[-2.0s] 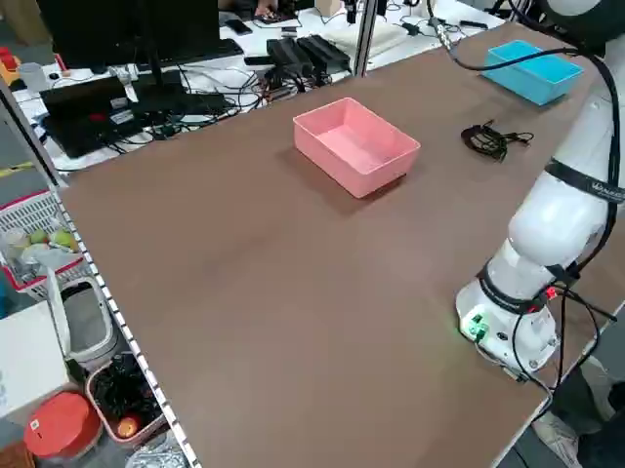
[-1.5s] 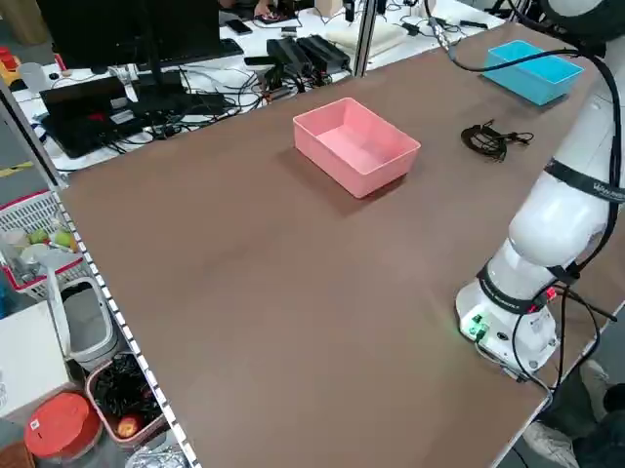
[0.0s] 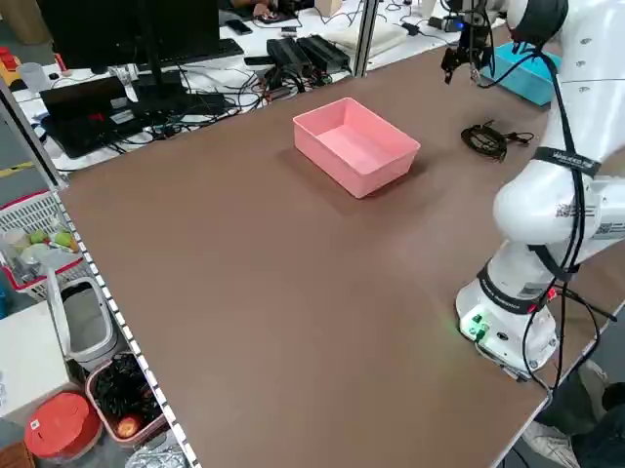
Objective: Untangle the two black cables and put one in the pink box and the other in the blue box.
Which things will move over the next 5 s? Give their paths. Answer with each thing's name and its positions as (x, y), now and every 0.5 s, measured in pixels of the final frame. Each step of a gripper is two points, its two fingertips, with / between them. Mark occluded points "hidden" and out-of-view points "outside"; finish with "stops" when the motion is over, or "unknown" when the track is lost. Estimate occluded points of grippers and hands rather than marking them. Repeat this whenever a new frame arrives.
tangled black cables: (491, 140) (491, 140) (491, 140) (491, 140) (491, 140) (489, 137) (487, 135) (489, 121) (490, 107) (492, 94) (495, 84)
robot gripper: (447, 83)/(477, 78) (452, 94)/(481, 89) (457, 105)/(485, 101) (463, 115)/(490, 114) (468, 125)/(491, 125) (467, 129)/(483, 130) (467, 134)/(474, 136) (470, 120)/(476, 121) (473, 106)/(479, 107) (476, 94)/(482, 95) (479, 86)/(485, 86)

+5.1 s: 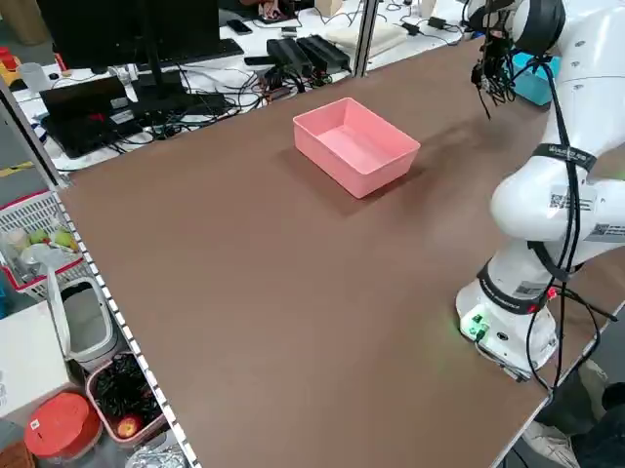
tangled black cables: (496, 82) (498, 82) (501, 81) (503, 81) (498, 77) (480, 72) (442, 64) (403, 57) (379, 90) (359, 119) (356, 131)
robot gripper: (479, 84)/(485, 84) (481, 84)/(487, 84) (483, 83)/(489, 83) (485, 83)/(491, 83) (483, 80)/(489, 80) (467, 74)/(473, 74) (431, 65)/(437, 65) (394, 57)/(400, 57) (368, 90)/(374, 89) (347, 110)/(354, 109) (343, 80)/(358, 77)

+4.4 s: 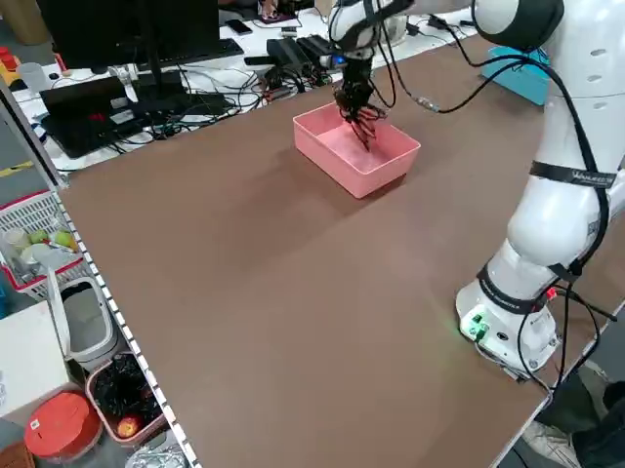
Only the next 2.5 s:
tangled black cables: (359, 117) (357, 129) (354, 141) (352, 150) stops
robot gripper: (348, 116)/(353, 115) (344, 86)/(357, 83) (340, 55)/(361, 51) (337, 31)/(363, 25) outside outside

